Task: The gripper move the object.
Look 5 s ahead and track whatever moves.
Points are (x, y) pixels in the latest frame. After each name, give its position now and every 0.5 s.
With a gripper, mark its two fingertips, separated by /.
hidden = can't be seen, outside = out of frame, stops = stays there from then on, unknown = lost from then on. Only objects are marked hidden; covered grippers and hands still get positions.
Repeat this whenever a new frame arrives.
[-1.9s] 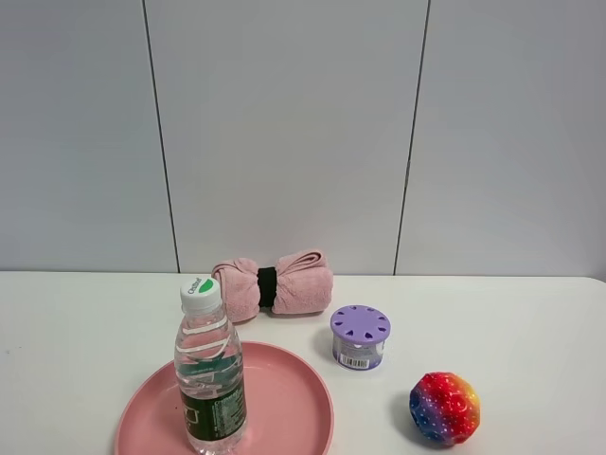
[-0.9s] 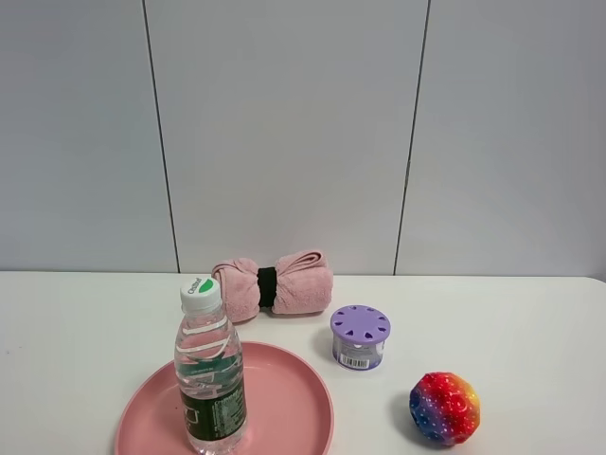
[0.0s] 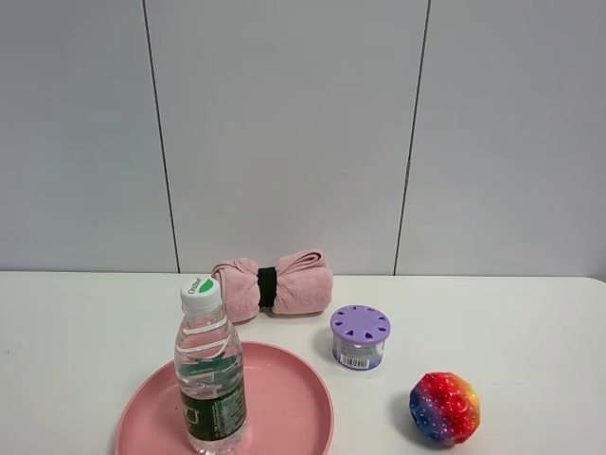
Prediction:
rolled pink towel with black band: (273, 286) (273, 286) (273, 286) (273, 286) (273, 286) (273, 286) (273, 287) (273, 288) (268, 248) (220, 124) (102, 122)
black robot gripper: outside outside (83, 156)/(75, 157) (194, 197)/(179, 191) (279, 238)/(259, 225) (280, 279)/(262, 264) (282, 310)/(266, 291) (282, 314)/(270, 297) (279, 272)/(266, 262) (243, 146)/(216, 142) (127, 144)/(85, 143)

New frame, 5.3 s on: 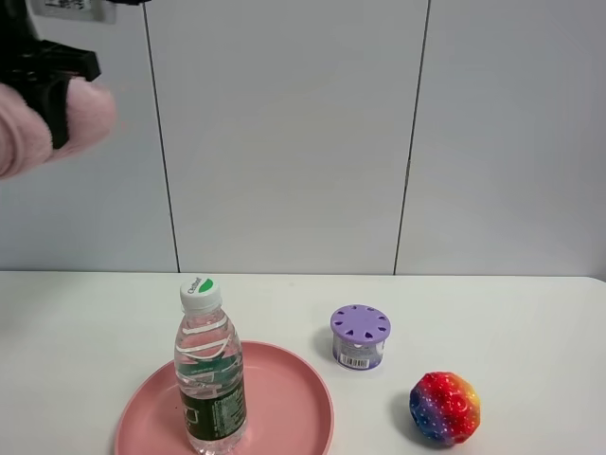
rolled pink towel with black band: (36, 125) (1, 257) (25, 318) (42, 321) (55, 318) (71, 300) (85, 303) (83, 319) (88, 338) (94, 353) (94, 353)
black robot gripper: (61, 146)/(11, 147) (12, 277)/(0, 277) (49, 330)/(2, 328) (72, 329)/(25, 329) (89, 324)/(42, 325) (107, 307)/(62, 308) (120, 312)/(77, 312) (120, 327)/(76, 327) (122, 343)/(65, 338) (117, 322)/(47, 317) (94, 231)/(21, 237)

